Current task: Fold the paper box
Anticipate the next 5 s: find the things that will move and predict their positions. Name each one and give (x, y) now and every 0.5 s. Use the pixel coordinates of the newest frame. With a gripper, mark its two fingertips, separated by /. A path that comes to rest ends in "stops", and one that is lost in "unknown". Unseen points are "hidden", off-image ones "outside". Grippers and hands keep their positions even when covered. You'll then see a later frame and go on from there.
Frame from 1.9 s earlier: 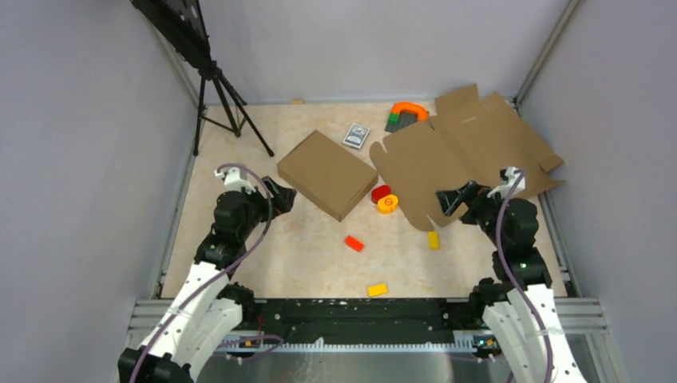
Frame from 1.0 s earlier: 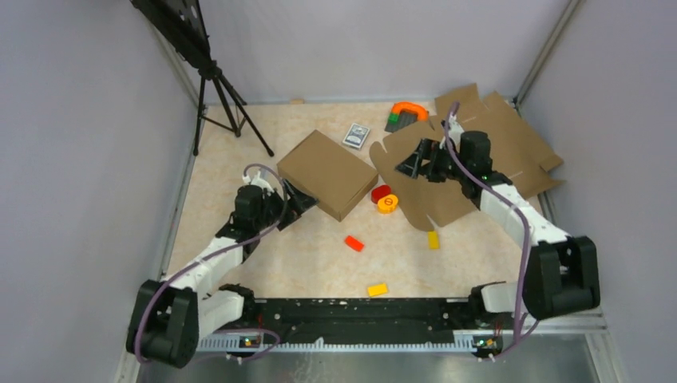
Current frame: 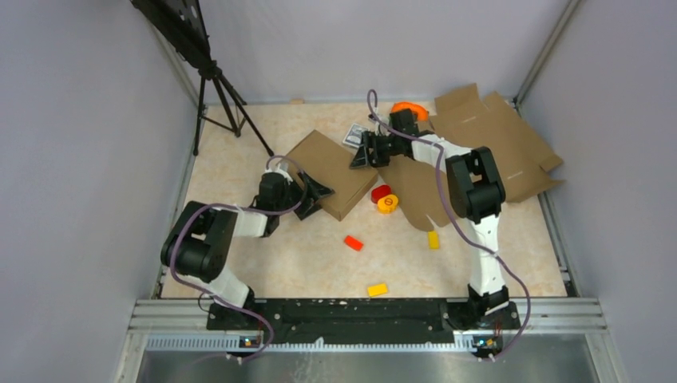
closed brown cardboard box: (328, 175) (327, 167) (308, 158) (250, 193) (228, 218) (224, 223) (215, 224) (202, 226) stops
robot's left gripper: (322, 205)/(333, 191) (317, 196)/(332, 185) (300, 189)/(314, 177) (228, 217)/(249, 197) (176, 233)/(198, 207) (252, 223)/(274, 206) (290, 239)/(313, 224) (277, 236)/(301, 223) (375, 267)/(399, 283) (378, 271)/(393, 296) (377, 278)/(388, 300)
robot's right gripper: (349, 168)/(360, 169) (349, 161)/(357, 162) (336, 152)/(343, 152) (271, 181)/(279, 179) (242, 212)/(258, 208) (295, 190)/(311, 186) (355, 173)/(376, 169) (384, 238)/(406, 233) (422, 229)/(452, 236) (425, 237)/(445, 242) (427, 238)/(432, 239)

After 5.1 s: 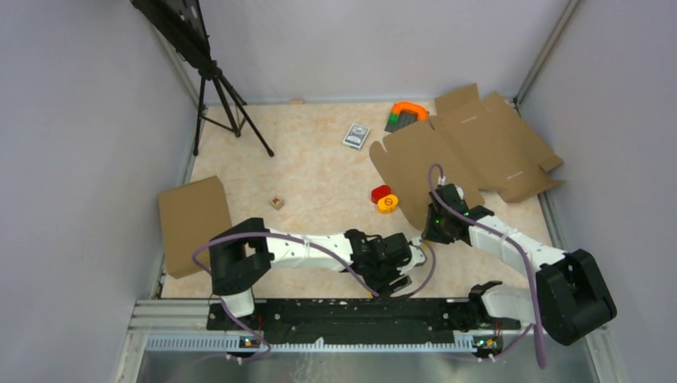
flat die-cut cardboard box blank: (465, 157) (465, 157) (465, 157) (465, 157) (465, 157) (465, 157) (465, 157) (458, 167) (437, 195) (424, 214) (423, 215)
red and yellow round toy: (385, 199) (385, 198) (376, 188) (352, 163) (333, 146) stops
small yellow block: (378, 290) (372, 276) (355, 242) (329, 200) hidden hidden hidden hidden (316, 190) (315, 190) hidden
small yellow block: (428, 239) (421, 234) (398, 216) (362, 180) (347, 161) (347, 161) (347, 161) (345, 162) (338, 164) stops
robot's left gripper: (376, 280)/(385, 299) (375, 283)/(378, 290) (357, 242)/(362, 247) (328, 199)/(334, 201) (303, 197)/(326, 199) (342, 217)/(364, 225) (327, 223)/(347, 222) (303, 221)/(324, 217) (313, 218)/(335, 215) (319, 228)/(340, 220) (327, 239)/(347, 230)
robot's right gripper: (425, 236)/(431, 238) (419, 234)/(424, 235) (397, 217)/(402, 218) (361, 180)/(365, 182) (339, 157)/(353, 160) (388, 153)/(403, 156) (426, 188)/(440, 192) (429, 205)/(442, 210) (384, 237)/(396, 239) (383, 210)/(397, 213) (420, 221)/(426, 224)

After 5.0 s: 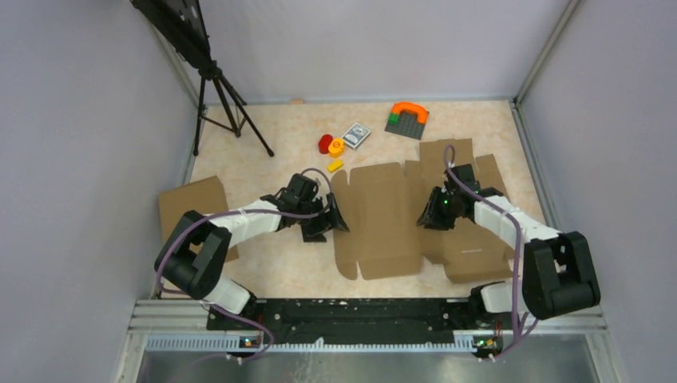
flat die-cut cardboard box blank: (423, 215) (422, 215) (422, 215) (424, 215) (425, 215) (418, 216) (392, 217) (367, 219) (355, 214) (354, 214) (347, 217)
robot's left gripper: (328, 239)/(348, 230) (331, 236)/(351, 227) (336, 234)/(355, 224) (341, 228)/(351, 221) (344, 223)/(346, 222) (338, 226)/(338, 226) (308, 223)/(308, 223) (282, 217)/(282, 217) (271, 213)/(271, 213) stops
robot's right gripper: (419, 223)/(425, 225) (421, 226)/(422, 226) (419, 229)/(420, 229) (418, 228)/(418, 228) (416, 228)/(417, 228) (421, 228)/(421, 228) (432, 210)/(445, 213) (439, 210)/(468, 222) (426, 212)/(447, 219) (420, 218)/(438, 223) (417, 223)/(431, 225)

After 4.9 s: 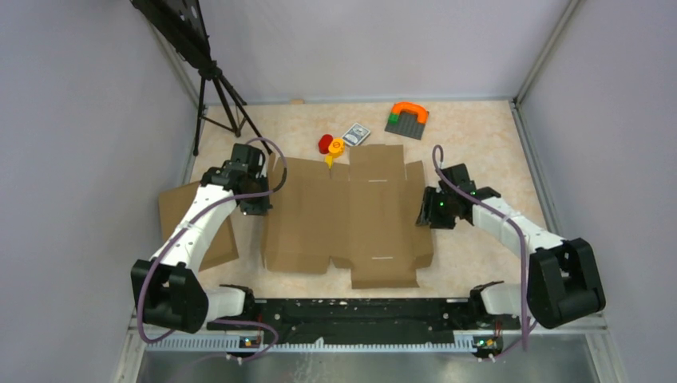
flat die-cut cardboard box blank: (348, 217) (341, 215) (336, 215) (334, 215) (331, 214) (328, 214) (324, 214) (324, 215) stops
robot's left gripper: (267, 213)/(267, 213) (255, 214)/(255, 214) (241, 215)/(261, 212) (260, 211)/(282, 209) (330, 218)/(348, 223) (373, 223)/(386, 238) (393, 235)/(403, 251) (401, 245)/(405, 254) (395, 245)/(396, 248) (394, 244)/(395, 247) (390, 248)/(391, 250)
robot's right gripper: (417, 223)/(429, 226) (420, 215)/(444, 222) (408, 220)/(426, 226) (408, 219)/(417, 221) (399, 222)/(414, 223) (397, 213)/(409, 216) (398, 213)/(406, 216) (397, 214)/(405, 216) (398, 216)/(406, 218) (397, 217)/(406, 219) (398, 223)/(399, 223)

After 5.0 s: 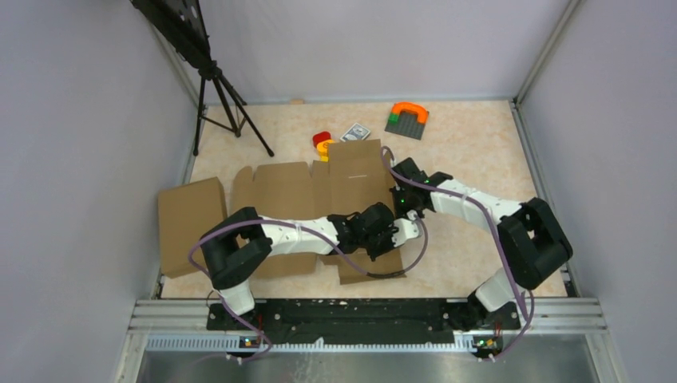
robot's right gripper: (397, 223)/(399, 223) (391, 219)/(410, 217) (381, 158)/(402, 159) (377, 158)/(394, 157) (371, 175)/(382, 173) (364, 177)/(378, 173) (363, 164)/(377, 158) (363, 174)/(375, 170) (363, 184)/(371, 179) (359, 155)/(379, 150) (387, 159)/(406, 167)

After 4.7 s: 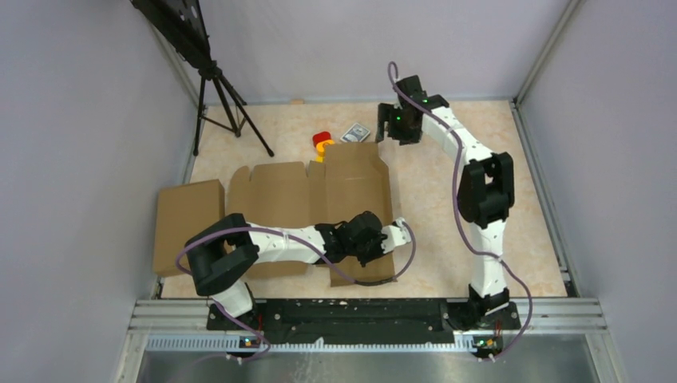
robot's right gripper: (375, 143)/(397, 145) (386, 157)/(402, 166) (379, 168)/(396, 176) (385, 147)/(403, 156) (386, 156)/(403, 166) (381, 168)/(393, 173) (381, 175)/(387, 175) (377, 176)/(393, 176) (387, 169)/(413, 169) (408, 211)/(432, 217) (396, 224)/(419, 231)

